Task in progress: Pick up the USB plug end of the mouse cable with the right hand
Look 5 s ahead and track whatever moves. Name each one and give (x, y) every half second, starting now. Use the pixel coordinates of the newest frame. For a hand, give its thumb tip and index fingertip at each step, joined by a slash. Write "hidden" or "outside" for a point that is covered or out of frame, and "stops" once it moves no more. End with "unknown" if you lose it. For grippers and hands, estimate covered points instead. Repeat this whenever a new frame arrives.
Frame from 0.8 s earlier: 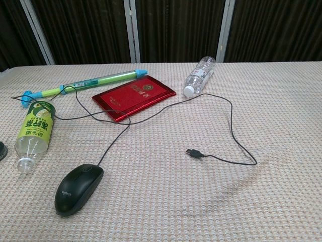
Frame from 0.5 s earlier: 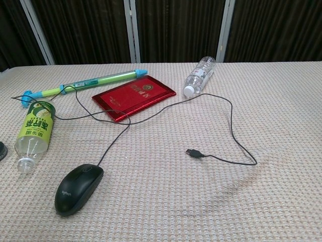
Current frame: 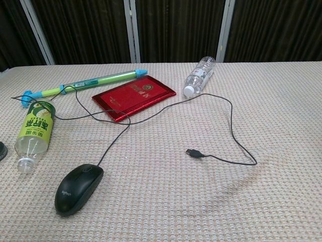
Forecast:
black USB plug of mouse cable: (195, 153) (195, 153) (195, 153) (195, 153) (195, 153) (196, 153) (202, 152) (209, 153) (211, 153) (206, 149) (194, 110)
right robot hand: outside outside (257, 108)/(247, 78) (201, 136)/(196, 109) (175, 152)/(175, 131) (182, 154)/(185, 140) (194, 153)/(196, 140) (204, 157)/(205, 143) (211, 159)/(212, 146) (206, 155)/(211, 146) (192, 117)/(200, 111)

